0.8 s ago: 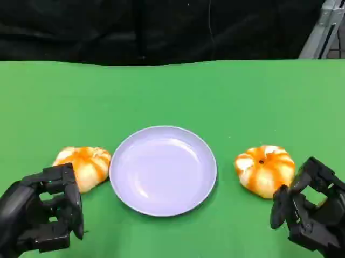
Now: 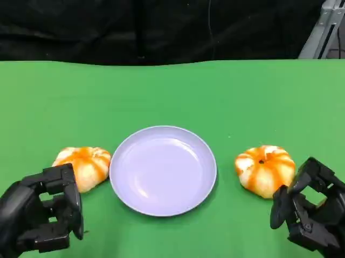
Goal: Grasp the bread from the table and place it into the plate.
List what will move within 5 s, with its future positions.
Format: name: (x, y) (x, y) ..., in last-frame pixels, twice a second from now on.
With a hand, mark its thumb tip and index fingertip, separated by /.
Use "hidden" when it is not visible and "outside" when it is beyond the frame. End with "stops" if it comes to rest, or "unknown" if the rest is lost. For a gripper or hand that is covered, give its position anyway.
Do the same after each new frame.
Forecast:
orange-striped round bread: (82, 169) (82, 169) (82, 169) (82, 169) (82, 169) (82, 169) (84, 169) (83, 165) (75, 142) (106, 130) (139, 140)
left robot hand: (80, 237)/(77, 214) (72, 206)/(82, 181) (65, 175)/(87, 149) (61, 171)/(84, 139) (59, 174)/(80, 135) (70, 182)/(88, 145) (75, 184)/(92, 149) (75, 179)/(89, 147) (68, 158)/(79, 127) (97, 146)/(109, 115) (126, 155)/(142, 123)

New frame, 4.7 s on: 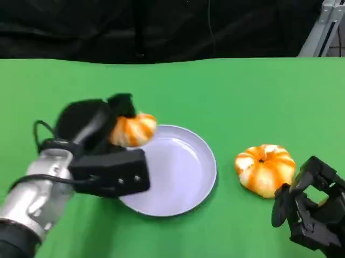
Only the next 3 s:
orange-striped round bread: (130, 130) (146, 147) (161, 165) (166, 168) stops
left robot hand: (120, 147)/(133, 116) (130, 160)/(148, 129) (140, 174)/(163, 141) (142, 175)/(161, 140) (142, 174)/(155, 135) (98, 233)/(94, 203) (90, 243)/(80, 213)

